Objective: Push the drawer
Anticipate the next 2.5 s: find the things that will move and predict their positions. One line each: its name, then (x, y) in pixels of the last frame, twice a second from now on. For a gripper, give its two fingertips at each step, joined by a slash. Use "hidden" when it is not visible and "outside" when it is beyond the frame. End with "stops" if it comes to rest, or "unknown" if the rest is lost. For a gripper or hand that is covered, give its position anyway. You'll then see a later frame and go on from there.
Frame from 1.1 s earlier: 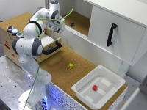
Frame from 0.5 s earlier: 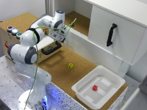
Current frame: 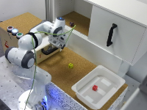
wooden drawer with black handle: (47, 47) (47, 47) (46, 47) (45, 46) (44, 45) (41, 43)
gripper: (61, 47)/(55, 44) (61, 48)/(58, 47) (59, 49)/(59, 49) (57, 49)/(57, 48) (53, 47)/(53, 47) (49, 45)/(49, 45)

